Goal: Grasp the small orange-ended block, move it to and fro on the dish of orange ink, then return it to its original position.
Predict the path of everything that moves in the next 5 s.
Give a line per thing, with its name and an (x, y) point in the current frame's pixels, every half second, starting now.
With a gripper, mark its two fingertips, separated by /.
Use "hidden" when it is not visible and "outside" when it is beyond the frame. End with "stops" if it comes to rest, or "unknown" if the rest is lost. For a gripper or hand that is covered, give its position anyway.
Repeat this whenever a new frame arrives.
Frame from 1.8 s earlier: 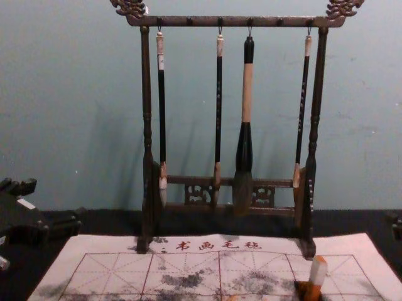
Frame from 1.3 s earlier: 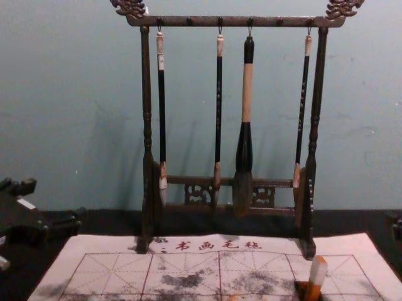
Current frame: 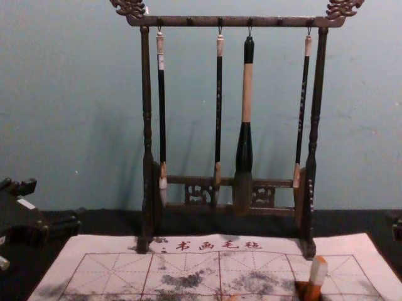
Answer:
orange ink block with white tape: (315, 281) (315, 281) (315, 281) (315, 281) (315, 281) (315, 281) (315, 281) (314, 282) (313, 282) (314, 275) (311, 250)
robot's right gripper: (391, 216)/outside (375, 253)/outside (332, 260)/(377, 242) (293, 260)/(340, 249) (289, 263)/(337, 254) (293, 270)/(342, 260) (294, 269)/(340, 260) (305, 266)/(329, 262) (316, 265)/(323, 264) (316, 261)/(323, 260) (324, 225)/(331, 223)

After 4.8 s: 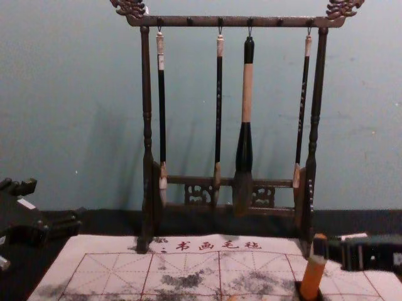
orange ink block with white tape: (315, 267) (306, 223) (259, 242) (240, 278) (234, 279) (229, 279) (225, 282) (225, 286) (227, 286) (231, 286) (237, 288)
robot's right gripper: (320, 244)/(327, 243) (316, 201)/(322, 198) (267, 218)/(272, 214) (241, 261)/(245, 254) (228, 265)/(232, 260) (227, 261)/(231, 256) (225, 268)/(229, 263) (224, 273)/(228, 268) (226, 274)/(231, 268) (231, 274)/(235, 268) (237, 276)/(241, 270)

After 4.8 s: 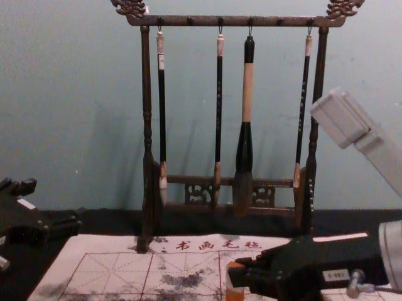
orange ink block with white tape: (235, 286) (235, 291) (227, 295) (215, 298) (207, 294) (215, 289) (224, 284) (233, 283) (239, 287) (238, 293) (228, 297)
robot's right gripper: (235, 273)/(239, 268) (238, 282)/(242, 276) (227, 287)/(231, 281) (215, 293)/(219, 287) (206, 289)/(210, 283) (209, 278)/(213, 272) (222, 270)/(227, 265) (232, 270)/(237, 264) (240, 272)/(244, 267) (241, 286)/(245, 280) (225, 293)/(229, 287)

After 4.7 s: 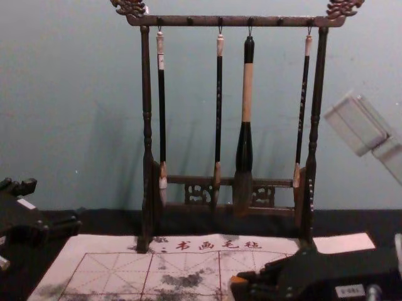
orange ink block with white tape: (238, 296) (221, 298) (215, 294) (212, 289) (219, 287) (232, 286) (237, 289) (231, 294) (219, 296) (208, 294) (206, 291)
robot's right gripper: (237, 289)/(241, 282) (219, 294)/(223, 287) (208, 287)/(213, 281) (209, 279)/(213, 273) (218, 273)/(223, 268) (232, 273)/(236, 268) (238, 277)/(242, 271) (231, 286)/(235, 280) (218, 290)/(222, 284) (206, 287)/(211, 281) (203, 280)/(208, 275)

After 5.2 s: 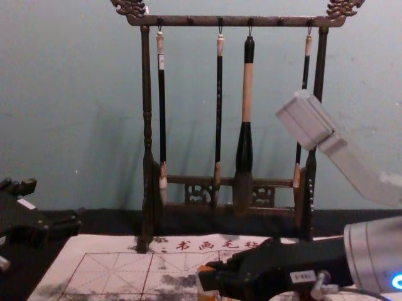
orange ink block with white tape: (207, 289) (217, 285) (228, 276) (242, 260) (284, 230) (319, 234) (326, 253) (316, 258) (319, 262) (321, 265) (320, 270)
robot's right gripper: (205, 277)/(210, 271) (216, 272)/(220, 267) (227, 260)/(232, 255) (245, 236)/(249, 232) (288, 202)/(293, 200) (328, 208)/(334, 206) (331, 228)/(337, 226) (320, 233)/(327, 230) (323, 236)/(329, 234) (324, 240)/(331, 238) (323, 246)/(329, 244)

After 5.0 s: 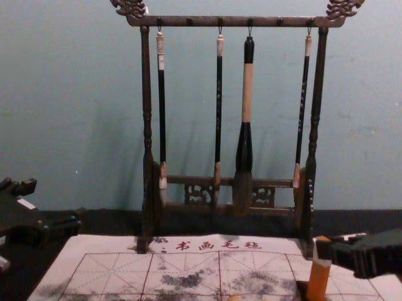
orange ink block with white tape: (320, 270) (315, 272) (314, 275) (314, 277) (314, 279) (310, 284) (314, 284) stops
robot's right gripper: (323, 246)/(329, 244) (317, 247)/(323, 245) (316, 256)/(322, 253) (316, 260)/(322, 257) (316, 262)/(322, 259) (308, 263)/(325, 256) (297, 268)/(334, 252) (294, 270)/(338, 251) (324, 203)/(373, 186) (362, 244)/outside (363, 254)/outside

